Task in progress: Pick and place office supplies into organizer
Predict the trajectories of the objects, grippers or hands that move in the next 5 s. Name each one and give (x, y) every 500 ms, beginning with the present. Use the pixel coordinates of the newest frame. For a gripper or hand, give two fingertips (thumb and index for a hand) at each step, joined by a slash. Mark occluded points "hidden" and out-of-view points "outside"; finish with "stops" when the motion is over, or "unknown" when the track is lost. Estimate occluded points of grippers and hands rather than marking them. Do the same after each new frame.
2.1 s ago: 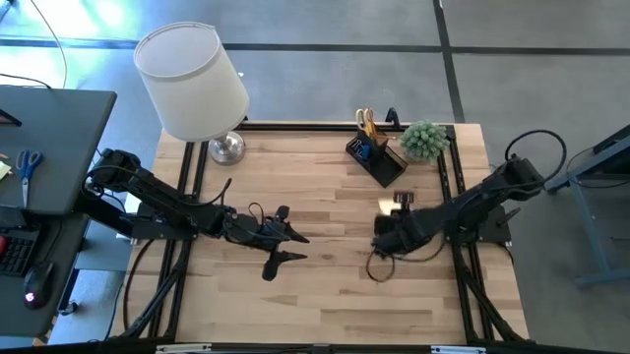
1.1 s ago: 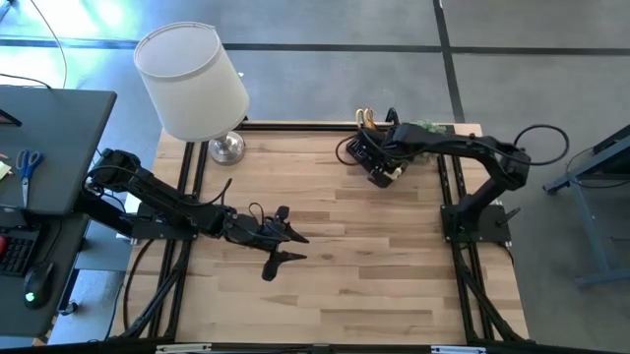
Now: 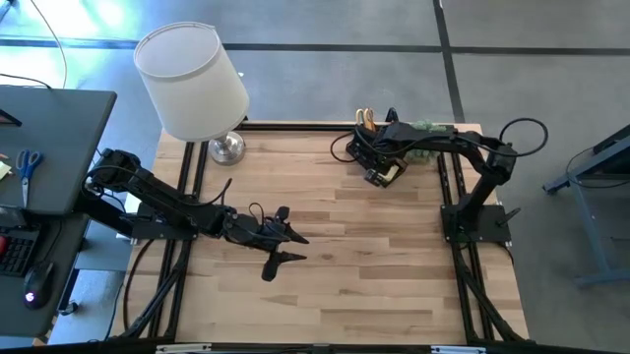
robot's left gripper: (309, 244)/(307, 258) (309, 244)/(307, 258) (309, 246)/(307, 259) (305, 241)/(304, 255) (276, 220)/(274, 232) (257, 211)/(255, 224) (246, 205)/(244, 218) (243, 201)/(241, 214) (247, 199)/(246, 211) (249, 201)/(249, 204) (249, 204)/(249, 204)
robot's right gripper: (382, 168)/(385, 163) (378, 180)/(381, 174) (362, 185)/(364, 178) (368, 200)/(369, 193) (379, 205)/(379, 198) (383, 206)/(383, 199) (388, 202)/(388, 194) (393, 200)/(393, 193) (394, 202)/(394, 195) (393, 203)/(393, 196) (394, 201)/(394, 200)

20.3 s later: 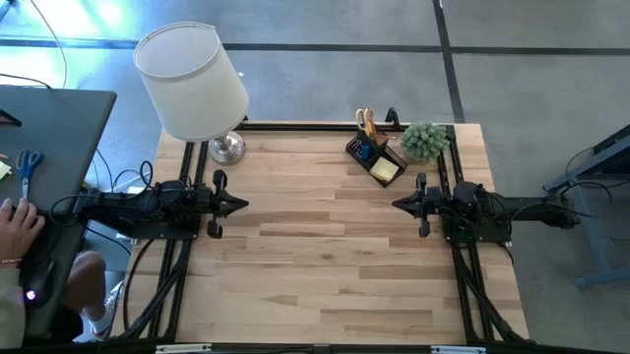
human hand: (0, 221)/(9, 200) (0, 221)/(9, 200) (0, 221)/(9, 201) (1, 252)/(13, 236) (2, 279)/(17, 264) (9, 288)/(25, 266) (12, 292)/(28, 268) stops

